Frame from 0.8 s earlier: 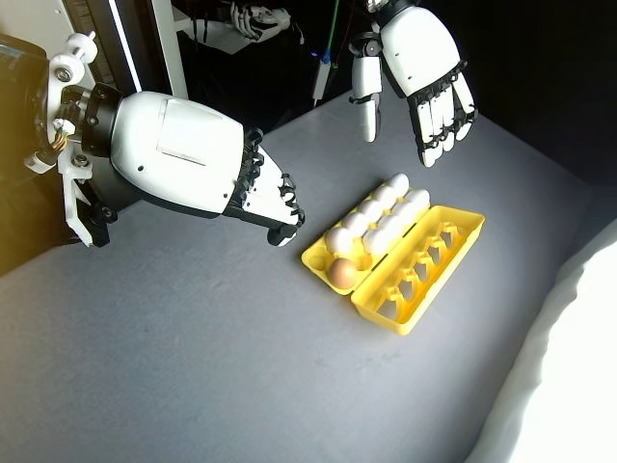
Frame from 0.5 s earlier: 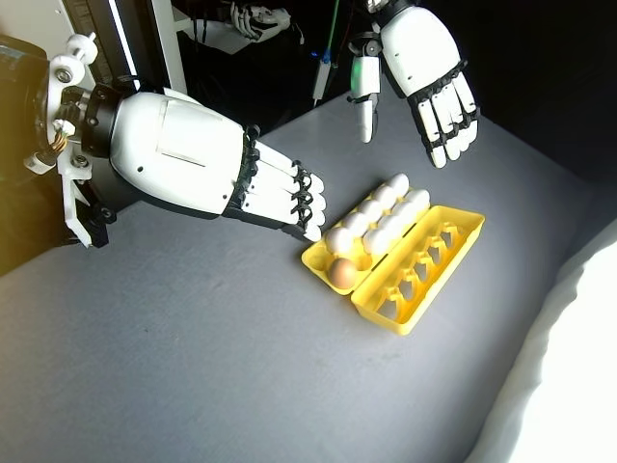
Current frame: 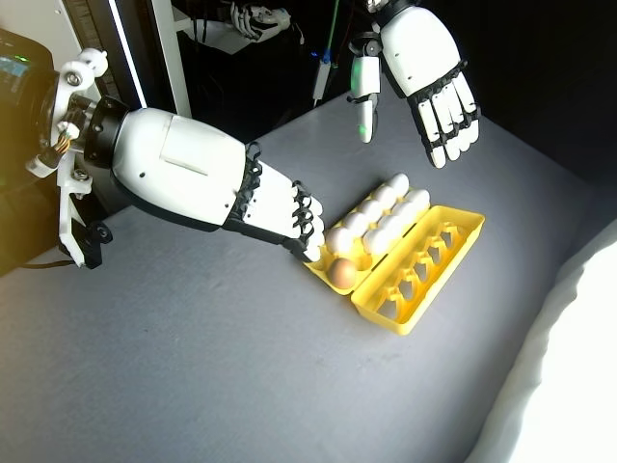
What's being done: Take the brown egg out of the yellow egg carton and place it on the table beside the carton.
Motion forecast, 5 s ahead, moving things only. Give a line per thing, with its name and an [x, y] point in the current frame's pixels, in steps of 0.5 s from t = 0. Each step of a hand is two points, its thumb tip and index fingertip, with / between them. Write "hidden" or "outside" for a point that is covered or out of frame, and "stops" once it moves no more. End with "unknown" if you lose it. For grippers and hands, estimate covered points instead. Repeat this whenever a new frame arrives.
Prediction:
left robot hand: [241, 180]/[316, 205] [253, 189]/[322, 208] [294, 237]/[335, 253] [322, 245]/[366, 249] [333, 249]/[373, 254] [336, 251]/[374, 256] [333, 259]/[369, 261] [329, 267]/[361, 265] [329, 272]/[357, 266] [333, 272]/[360, 267] [326, 278]/[355, 274]

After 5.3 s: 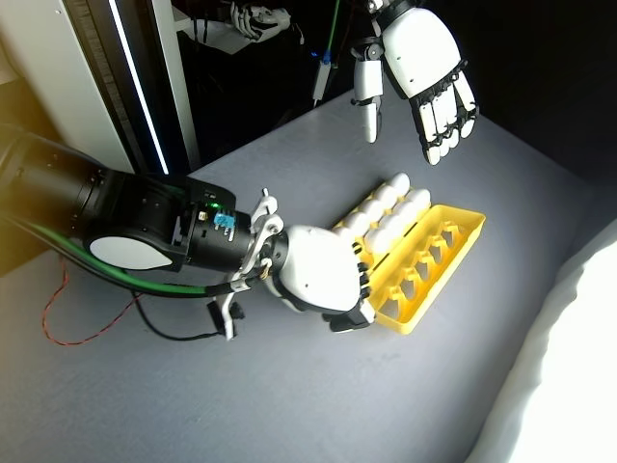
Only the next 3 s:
left robot hand: [309, 286]/[338, 282] [299, 287]/[329, 282] [295, 279]/[337, 277] [294, 275]/[340, 275] [284, 272]/[333, 275] [258, 267]/[314, 275] [216, 243]/[273, 254]

